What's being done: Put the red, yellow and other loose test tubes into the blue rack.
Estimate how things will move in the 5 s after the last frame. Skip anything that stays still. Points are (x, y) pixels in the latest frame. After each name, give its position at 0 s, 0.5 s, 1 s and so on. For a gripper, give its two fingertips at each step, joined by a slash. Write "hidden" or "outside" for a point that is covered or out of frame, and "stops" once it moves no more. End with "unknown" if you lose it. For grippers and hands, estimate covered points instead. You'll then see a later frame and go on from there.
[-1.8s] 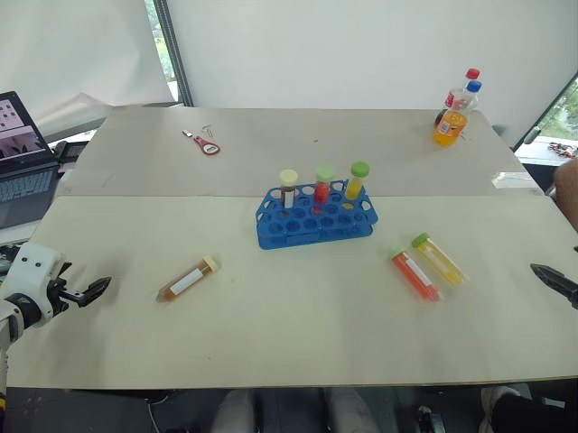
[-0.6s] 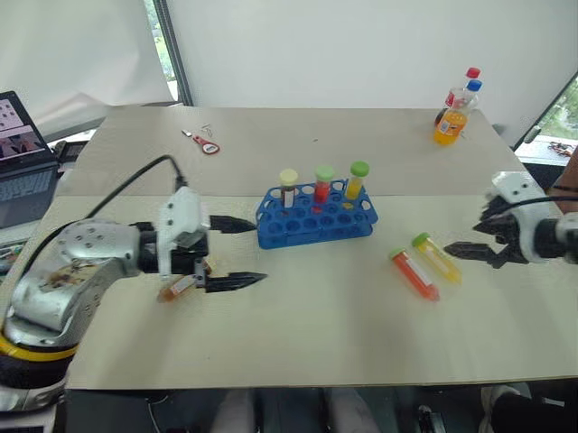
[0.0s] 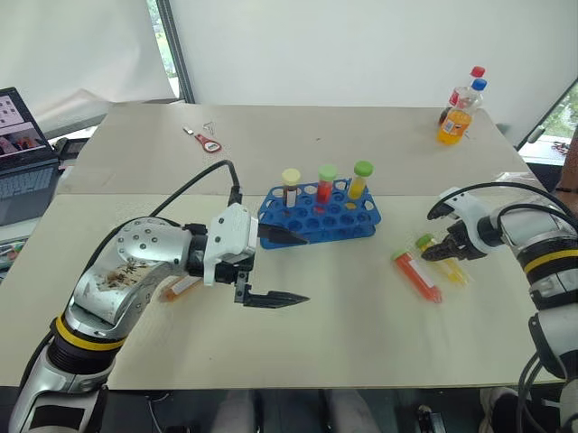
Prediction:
yellow test tube with green cap: (443, 259) (446, 244) (383, 189) (375, 192) (369, 192) (367, 194) (367, 203) (368, 209) stops
left gripper: (309, 241)/(311, 299) (294, 236)/(299, 288) (281, 214)/(292, 260) (292, 217)/(303, 263) (296, 220)/(308, 265) (299, 212)/(316, 253) (302, 203)/(322, 241) (297, 200)/(318, 236) (285, 200)/(306, 237) (257, 240)/(264, 284) (251, 281)/(245, 333)
right gripper: (432, 245)/(421, 256) (434, 235)/(425, 242) (383, 170)/(368, 175) (378, 174)/(361, 178) (376, 174)/(357, 178) (375, 178)/(357, 178) (379, 190)/(349, 191) (387, 197)/(351, 205) (424, 205)/(388, 224) (476, 228)/(448, 259) (468, 242)/(444, 272)

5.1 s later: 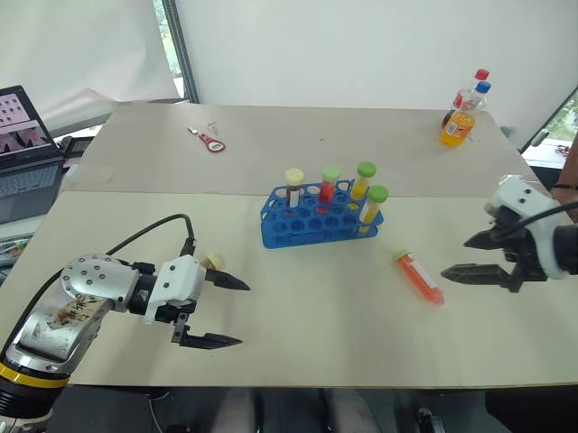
red test tube with green cap: (419, 277) (421, 278) (424, 276) (397, 249) (350, 212) (332, 199) (331, 206) (329, 213) (335, 215) (339, 215) (344, 215)
brown test tube with cream cap: (191, 277) (193, 276) hidden hidden (191, 277) (191, 277) (188, 279) (186, 279) (191, 276) (194, 274) (210, 254)
left gripper: (251, 289)/(243, 342) (259, 301)/(252, 357) (273, 284)/(270, 340) (273, 249)/(277, 301) (266, 230)/(275, 276) (263, 221)/(275, 264) (263, 217)/(278, 258) (224, 208)/(243, 243) (192, 244)/(207, 276) (201, 256)/(211, 284) (217, 244)/(222, 258)
right gripper: (463, 244)/(440, 273) (427, 261)/(411, 277) (415, 265)/(404, 276) (394, 238)/(380, 246) (356, 201)/(337, 206) (342, 189)/(321, 192) (344, 198)/(321, 202) (359, 218)/(327, 236) (345, 251)/(332, 291) (339, 274)/(333, 320) (355, 271)/(346, 317)

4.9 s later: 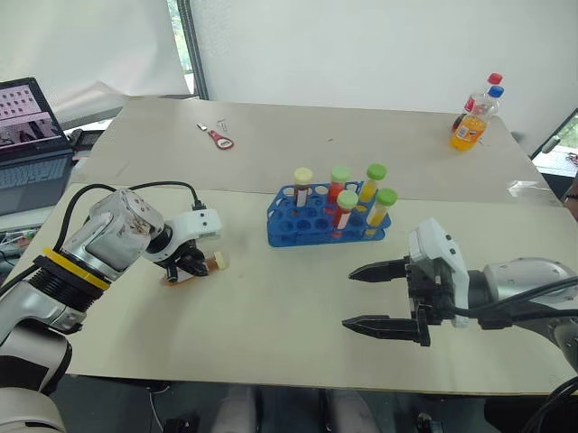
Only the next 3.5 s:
brown test tube with cream cap: (196, 269) (265, 193) (284, 195) (304, 197) (319, 199) (315, 203) (309, 211) (308, 213)
left gripper: (204, 261)/(209, 273) (267, 180)/(274, 197) (286, 182)/(295, 197) (305, 185)/(316, 197) (320, 188)/(332, 198) (313, 193)/(327, 202) (283, 201)/(299, 227) (202, 221)/(214, 256)
right gripper: (348, 276)/(341, 322) (382, 253)/(366, 296) (389, 248)/(367, 288) (396, 244)/(368, 280) (403, 240)/(370, 274) (408, 234)/(373, 266) (421, 233)/(388, 266) (463, 223)/(443, 263)

